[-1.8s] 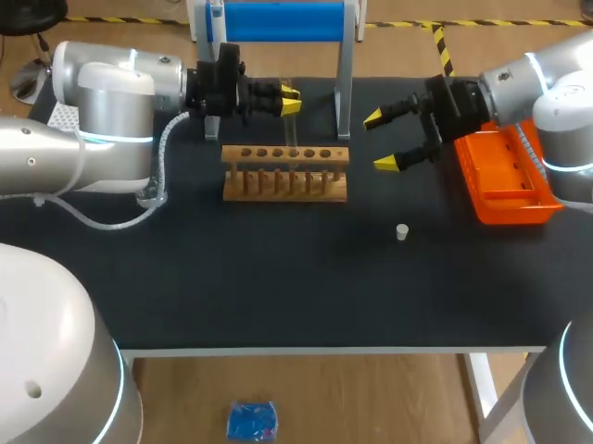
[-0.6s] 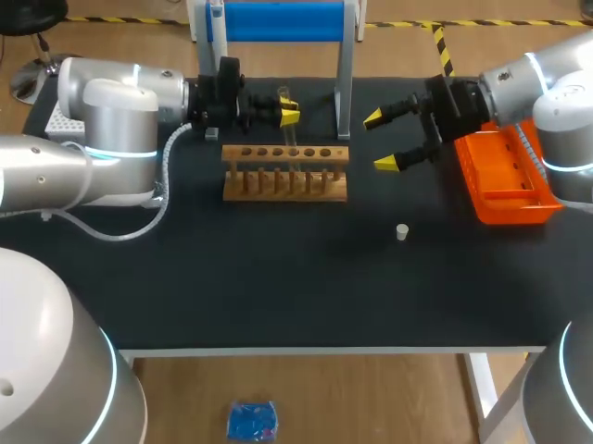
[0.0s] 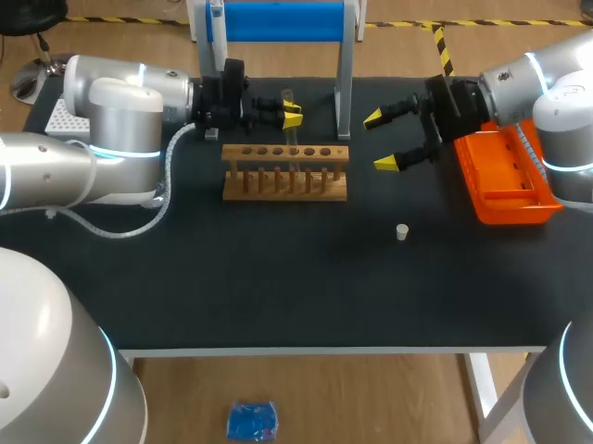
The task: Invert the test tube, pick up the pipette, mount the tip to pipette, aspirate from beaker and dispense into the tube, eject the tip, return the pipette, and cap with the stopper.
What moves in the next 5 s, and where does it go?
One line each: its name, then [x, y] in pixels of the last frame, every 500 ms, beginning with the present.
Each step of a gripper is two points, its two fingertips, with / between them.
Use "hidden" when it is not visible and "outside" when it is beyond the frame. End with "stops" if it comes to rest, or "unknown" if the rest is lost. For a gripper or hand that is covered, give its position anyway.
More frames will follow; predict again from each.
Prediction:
robot's left gripper: [300, 111]/[302, 117] [299, 111]/[301, 116] [299, 111]/[301, 121] [296, 100]/[301, 126] [266, 85]/[273, 114] [178, 88]/[194, 116] [142, 93]/[164, 124] [82, 97]/[115, 121] [28, 100]/[65, 115] [26, 94]/[68, 101] [44, 100]/[87, 103]

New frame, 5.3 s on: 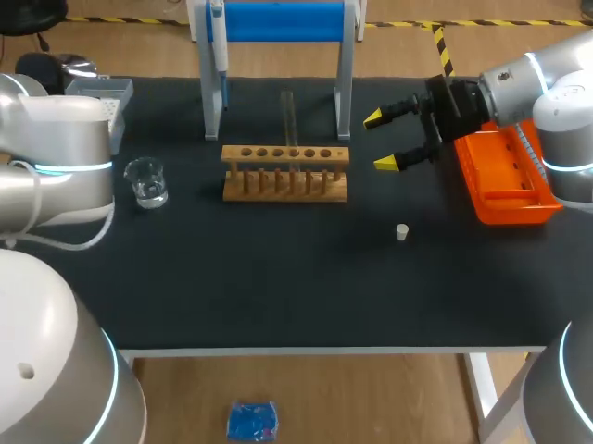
robot's left gripper: [51, 101]/[93, 102] [69, 105]/[101, 105] [79, 104]/[99, 104] [80, 102]/[97, 102] [81, 103]/[96, 103] [83, 103]/[96, 103] [83, 104]/[95, 104] [85, 105]/[95, 105] [89, 106]/[92, 106] [87, 101]/[90, 101] [83, 92]/[86, 92]

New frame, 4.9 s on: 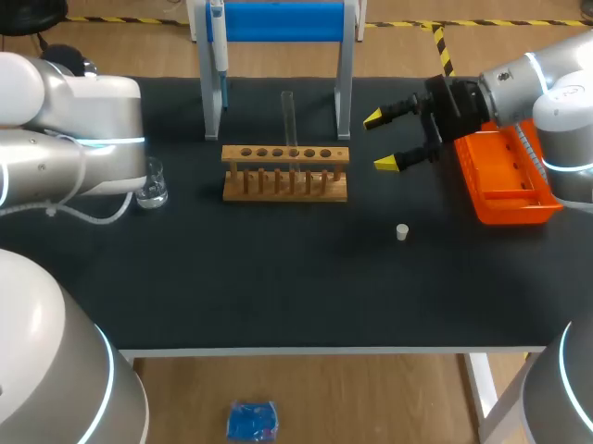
blue pipette tip: hidden hidden hidden [170, 101] [156, 103] [153, 105] [206, 108] [244, 124] [270, 133] stops
robot's left gripper: [84, 94]/[87, 94] [78, 81]/[81, 81] [89, 62]/[92, 62] [149, 76]/[152, 78] [158, 88]/[160, 90] [153, 89]/[155, 91] [212, 93]/[213, 96] [249, 107]/[250, 109] [276, 117]/[278, 119] stops

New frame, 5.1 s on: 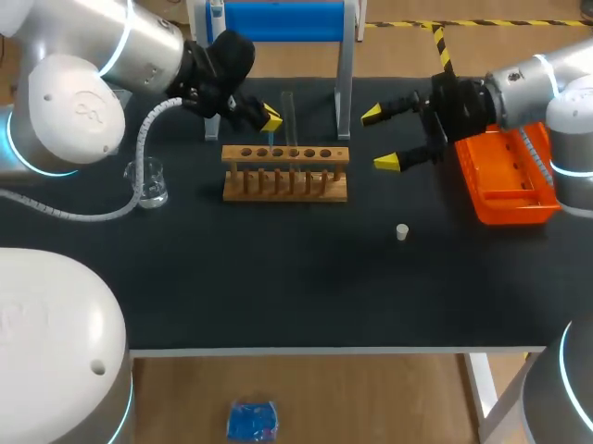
robot's right gripper: [371, 163]/[359, 125] [359, 165]/[347, 129] [326, 177]/[316, 140] [289, 174]/[282, 137] [268, 173]/[264, 137] [262, 166]/[258, 132] [260, 150]/[259, 141] [261, 144]/[261, 142] [262, 158]/[261, 133] [259, 156]/[259, 133] [259, 142]/[259, 140]

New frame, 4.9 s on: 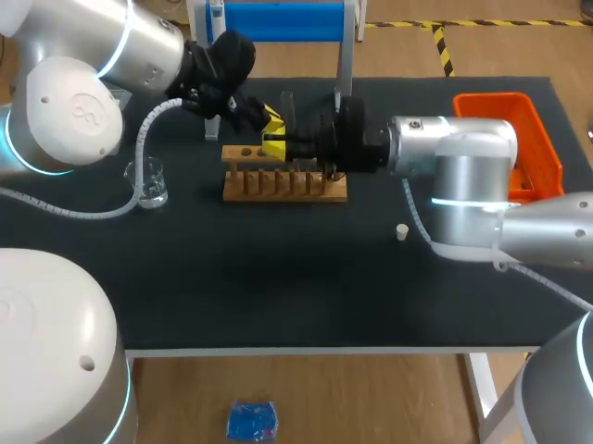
blue pipette tip: [270, 138] [286, 139] [302, 141] [338, 140] [397, 141] [425, 156] stops
robot's left gripper: [279, 121]/[280, 123] [277, 120]/[280, 124] [271, 107]/[286, 135] [270, 105]/[287, 137] [270, 105]/[287, 137] [270, 105]/[287, 137] [270, 105]/[287, 137] [235, 92]/[257, 120] [175, 58]/[204, 79] [174, 46]/[212, 57] [184, 37]/[226, 46]
robot's right gripper: [259, 145]/[259, 139] [259, 143]/[259, 141] [274, 147]/[274, 144] [329, 142]/[328, 140] [388, 142]/[387, 140] [414, 159]/[413, 156] stops

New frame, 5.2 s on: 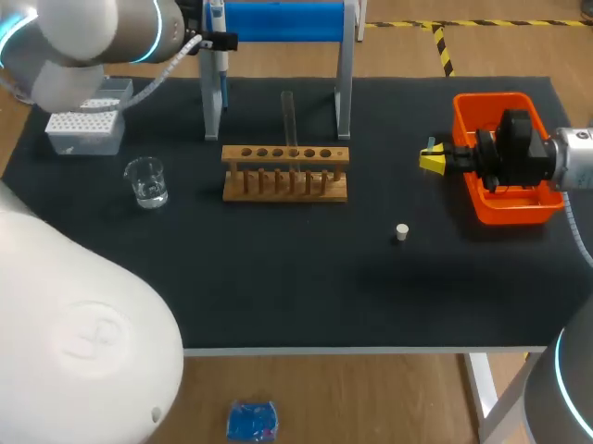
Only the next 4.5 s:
white and blue pipette: [221, 48] [221, 48] hidden hidden [221, 48] [221, 48] [221, 48] [222, 47] [221, 41] [221, 36]
robot's left gripper: [189, 33]/[231, 39] [201, 35]/[244, 39] [201, 31]/[245, 33] [205, 24]/[249, 25] [205, 18]/[249, 20] [204, 20]/[247, 21] [206, 20]/[244, 21] [217, 22]/[233, 23] [219, 24]/[232, 24] [218, 17]/[230, 18]

